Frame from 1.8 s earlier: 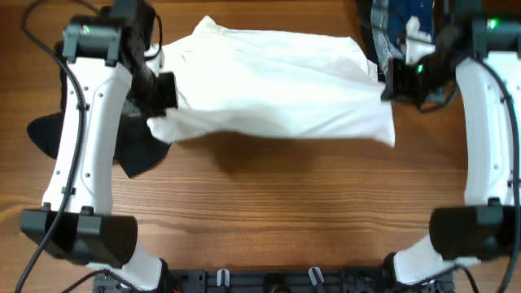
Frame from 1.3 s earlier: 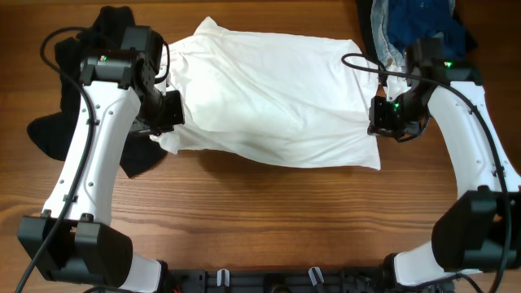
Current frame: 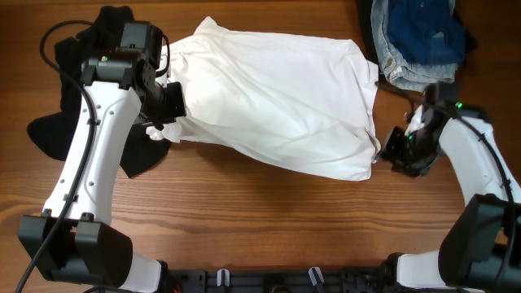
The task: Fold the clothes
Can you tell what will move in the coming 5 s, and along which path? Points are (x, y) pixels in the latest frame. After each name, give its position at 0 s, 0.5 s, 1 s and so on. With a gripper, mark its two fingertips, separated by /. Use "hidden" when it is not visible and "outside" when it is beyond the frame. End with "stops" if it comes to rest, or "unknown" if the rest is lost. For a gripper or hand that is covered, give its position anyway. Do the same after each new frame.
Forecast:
white T-shirt with black print: (271, 101) (271, 101) (270, 100) (270, 100) (271, 101) (270, 100) (264, 112) stops
robot's left gripper: (172, 116)/(172, 116) (172, 116)/(172, 116) (172, 116)/(172, 116) (172, 116)/(172, 116) (172, 117)/(172, 117) (162, 112)/(162, 112) (144, 134)/(144, 134) (152, 130)/(152, 130) (155, 121)/(155, 121) (156, 118)/(157, 118) (158, 118)/(158, 118)
robot's right gripper: (378, 159)/(392, 167) (374, 161)/(380, 165) (350, 151)/(361, 156) (354, 162)/(354, 162) (387, 156)/(388, 156) (399, 149)/(399, 149) (411, 156)/(411, 157) (372, 177)/(386, 183) (345, 198)/(360, 205) (340, 208)/(357, 217) (333, 206)/(350, 215)

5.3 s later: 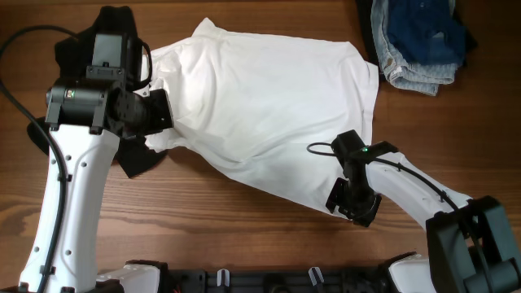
white T-shirt with black print: (264, 113) (264, 113) (262, 111) (265, 112) (270, 119) (272, 118) stops
robot's left gripper: (158, 118)/(158, 118) (157, 118)/(158, 118) (157, 120)/(157, 120) (150, 136)/(150, 136) (147, 146)/(147, 146) (162, 121)/(163, 121) (188, 105)/(188, 105) (189, 97)/(189, 97) (168, 96)/(168, 96) (168, 94)/(168, 94) (150, 98)/(185, 89)
robot's right gripper: (334, 213)/(354, 222) (334, 209)/(336, 210) (351, 189)/(351, 189) (391, 176)/(392, 176) (410, 183)/(410, 183) (403, 164)/(403, 164) (389, 156)/(389, 156) (386, 149)/(386, 149) (386, 144)/(386, 144) (393, 137)/(393, 137) (376, 131)/(406, 142)

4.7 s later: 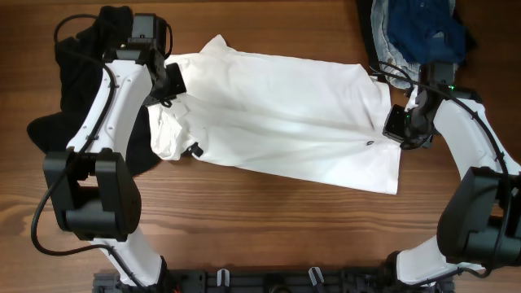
robot's left gripper: (167, 95)/(170, 94) (147, 94)/(186, 85) (164, 29)/(205, 25) (187, 33)/(221, 32) (196, 31)/(228, 36) (209, 40)/(225, 44) (211, 46)/(211, 46) (205, 26)/(205, 26) (215, 43)/(215, 43) (213, 43)/(213, 43) (198, 43)/(198, 43)
robot's right gripper: (390, 135)/(394, 137) (375, 124)/(407, 135) (383, 83)/(417, 91) (372, 89)/(406, 93) (369, 89)/(403, 93) (370, 87)/(403, 92) (372, 82)/(402, 86) (362, 68)/(388, 70) (343, 65)/(366, 65) (347, 72)/(365, 72) (359, 74)/(359, 74)

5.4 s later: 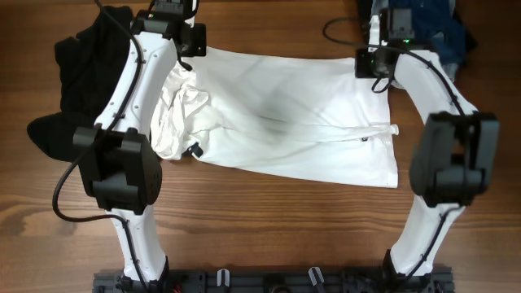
white T-shirt with black print: (274, 113) (274, 125) (273, 138) (273, 144) (273, 144) (271, 142) (274, 140) (290, 136) (265, 133) (258, 132) (258, 132)
robot's left gripper: (187, 44)/(187, 44) (180, 71)/(180, 71) (179, 108)/(179, 108) (175, 137)/(188, 136) (162, 123)/(202, 121) (154, 73)/(197, 68) (137, 73)/(181, 66) (126, 73)/(170, 65) (126, 74)/(170, 65) (127, 73)/(170, 65) (135, 74)/(177, 65)
robot's right gripper: (366, 65)/(367, 65) (372, 88)/(373, 88) (371, 112)/(371, 112) (362, 137)/(376, 140) (370, 130)/(398, 139) (371, 147)/(393, 153) (397, 150)/(397, 151) (405, 132)/(406, 132) (323, 119)/(324, 119) (286, 126)/(299, 127) (292, 135)/(308, 135)

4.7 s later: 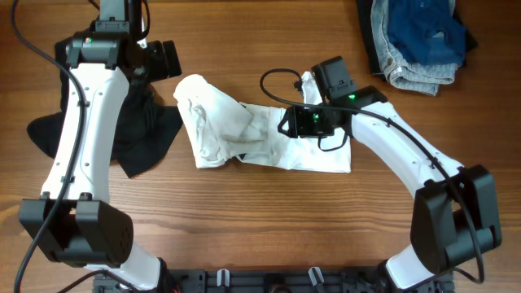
white T-shirt with black print: (258, 132) (258, 132) (258, 132) (259, 132) (260, 136) (253, 138) (245, 139) (259, 142) (276, 138) (282, 138) (286, 136)
robot's left gripper: (129, 74)/(172, 65) (157, 87)/(196, 81) (180, 114)/(214, 109) (186, 127)/(218, 122) (219, 123)/(221, 123) (185, 129)/(185, 129) (183, 129)/(183, 129) (230, 125)/(230, 125) (282, 118)/(282, 118) (285, 119)/(285, 119) (294, 115)/(305, 117)
robot's right gripper: (281, 129)/(296, 129) (298, 134)/(314, 134) (309, 132)/(326, 133) (309, 131)/(327, 132) (309, 131)/(327, 132) (315, 132)/(316, 132) (303, 140)/(303, 140) (304, 140)/(304, 140) (304, 139)/(304, 139) (340, 95)/(340, 95) (364, 78)/(364, 78)

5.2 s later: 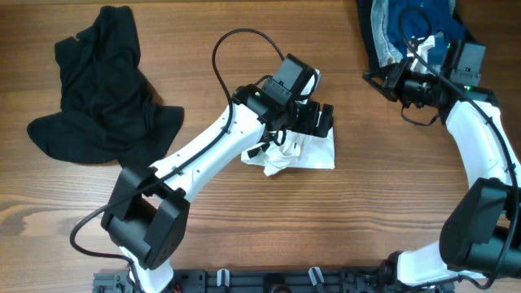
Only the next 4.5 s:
robot's left gripper: (295, 115)/(331, 123) (221, 59)/(261, 54) (157, 72)/(197, 57) (156, 74)/(195, 58) (154, 76)/(194, 61) (153, 77)/(193, 62) (149, 78)/(190, 63) stops
robot's right gripper: (365, 75)/(365, 75) (336, 91)/(338, 92) (294, 132)/(306, 133) (293, 144)/(302, 144) (291, 150)/(294, 150) (314, 151)/(314, 151) (341, 166)/(342, 166) (341, 117)/(358, 121) (307, 107)/(322, 107) (309, 110)/(312, 110)

